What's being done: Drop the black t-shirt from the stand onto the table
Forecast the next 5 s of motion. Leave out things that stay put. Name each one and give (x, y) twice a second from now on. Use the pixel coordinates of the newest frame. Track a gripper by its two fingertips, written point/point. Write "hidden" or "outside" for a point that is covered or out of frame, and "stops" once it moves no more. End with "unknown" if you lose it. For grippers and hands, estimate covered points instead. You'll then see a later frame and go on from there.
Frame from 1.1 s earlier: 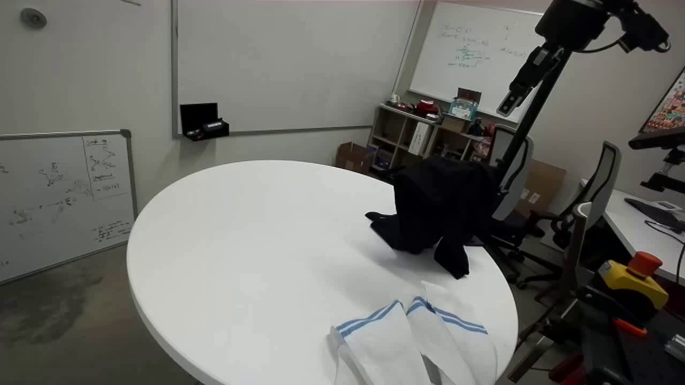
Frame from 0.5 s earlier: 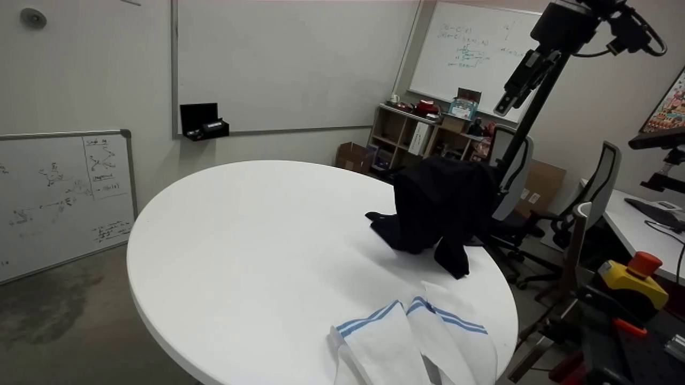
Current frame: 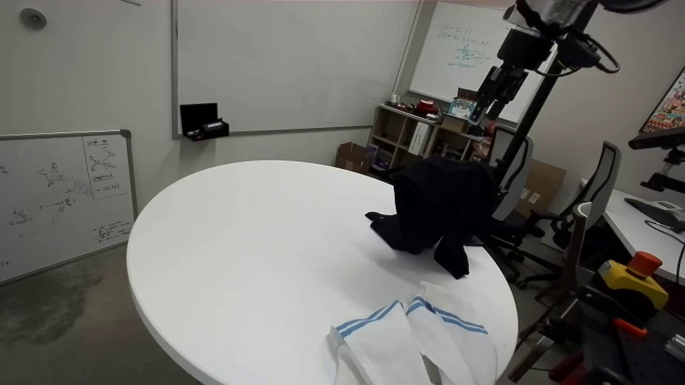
black t-shirt: (439, 210) (439, 210) (439, 210) (438, 209) (437, 208) (437, 208) (430, 188) (413, 159) (390, 162) (376, 183) (366, 204)
robot gripper: (471, 122)/(487, 120) (451, 136)/(469, 138) (431, 151)/(451, 156) (430, 155)/(446, 159) (433, 157)/(443, 159) (435, 159)/(440, 159) (439, 132)/(444, 132) (440, 87)/(445, 87) (426, 73)/(432, 72) (406, 99)/(411, 98) (389, 129)/(395, 128)

